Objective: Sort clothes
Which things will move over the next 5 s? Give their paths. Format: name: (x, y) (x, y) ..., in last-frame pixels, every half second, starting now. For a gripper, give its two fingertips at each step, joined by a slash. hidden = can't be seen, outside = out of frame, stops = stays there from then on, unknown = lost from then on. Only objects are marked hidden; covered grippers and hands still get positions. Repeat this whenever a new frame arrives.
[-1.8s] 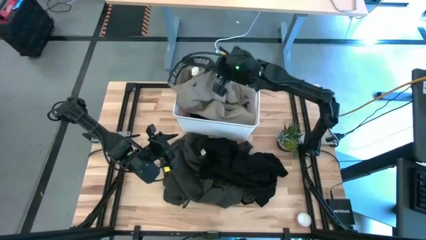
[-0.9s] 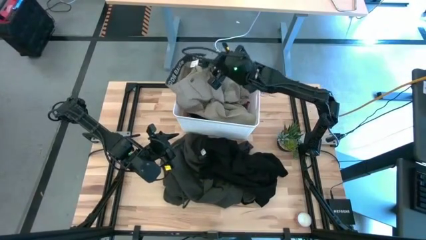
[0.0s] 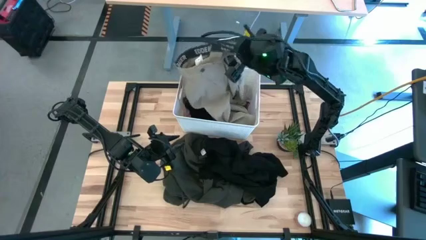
beige trousers: (214, 81) (213, 89) stops
robot's right gripper: (226, 54)/(236, 42) (232, 67)/(240, 54) (230, 67)/(237, 53) (248, 81)/(253, 68) (216, 81)/(222, 69) (216, 91)/(222, 82) (224, 87)/(229, 73) (240, 152)/(237, 136) (244, 175)/(242, 162) (232, 172)/(230, 161) (228, 162)/(228, 160)

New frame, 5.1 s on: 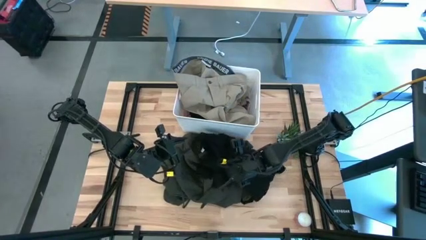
black garment: (238, 165) (222, 155) (218, 106) (219, 86) (221, 93) (223, 100) stops
robot's left gripper: (188, 138)/(191, 147) (187, 138)/(191, 147) (187, 140)/(191, 148) (187, 142)/(191, 150) stops
robot's right gripper: (227, 160)/(226, 158) (220, 138)/(220, 135) (230, 70)/(231, 67) (230, 37)/(231, 35) (219, 70)/(219, 69) (214, 96)/(215, 95) (213, 93)/(216, 88) (217, 97)/(219, 85) (232, 175)/(227, 163) (224, 195)/(221, 183) (211, 162)/(210, 151)

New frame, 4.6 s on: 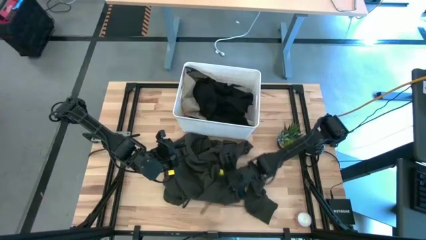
dark grey hoodie: (215, 175) (215, 175) (214, 175) (214, 179) (216, 179) (227, 162) (233, 153) stops
robot's right gripper: (222, 185)/(220, 174) (213, 159)/(212, 149) (214, 159)/(214, 150) (213, 166)/(213, 165) (214, 154)/(214, 153) (237, 71)/(238, 70) (225, 61)/(231, 51) (231, 105)/(234, 91) (235, 156)/(234, 144) (236, 150)/(237, 138) (221, 155)/(222, 144)

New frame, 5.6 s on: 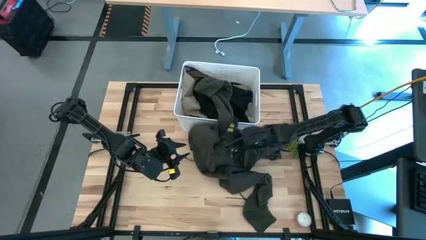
dark grey hoodie: (230, 152) (225, 117) (223, 121) (222, 123) (221, 122) (221, 121) (220, 120) (219, 119) (218, 115) (219, 108) (219, 107)
robot's right gripper: (213, 142)/(213, 142) (235, 42)/(236, 42) (226, 48)/(226, 47) (222, 88)/(223, 86) (241, 105)/(245, 92) (250, 144)/(254, 132) (230, 150)/(231, 139) (222, 148)/(223, 139) (214, 134)/(214, 134) (219, 67)/(219, 67) (228, 71)/(229, 69)

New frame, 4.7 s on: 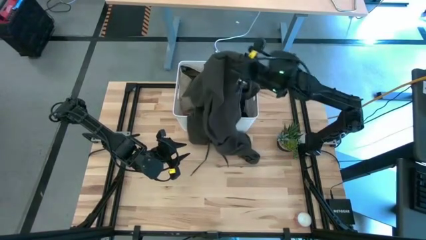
dark grey hoodie: (219, 104) (219, 109) (219, 110) (219, 110) (218, 110) (218, 110) (218, 106) (218, 99) (218, 93) stops
robot's right gripper: (226, 54)/(226, 54) (230, 75)/(233, 70) (240, 120)/(243, 107) (239, 160)/(239, 149) (235, 152)/(236, 142) (235, 149)/(235, 148) (221, 132)/(221, 132) (232, 56)/(232, 55) (241, 72)/(242, 70) (247, 58)/(253, 51) (218, 100)/(219, 91)

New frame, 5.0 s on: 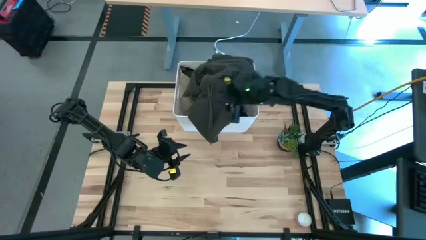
dark grey hoodie: (219, 91) (230, 83) (234, 85) stops
robot's left gripper: (187, 146)/(190, 154) (187, 146)/(190, 154) (187, 145)/(190, 153) (187, 147)/(190, 155) (172, 139)/(174, 143) (170, 138)/(170, 139) (169, 133)/(169, 134) (165, 132)/(165, 132) (161, 123)/(162, 124) (163, 131)/(163, 132) (163, 129)/(163, 129)
robot's right gripper: (218, 100)/(219, 91) (243, 86)/(248, 80) (243, 87)/(247, 80) (237, 95)/(240, 86) (248, 124)/(248, 121) (255, 134)/(255, 133) (261, 137)/(261, 136) stops

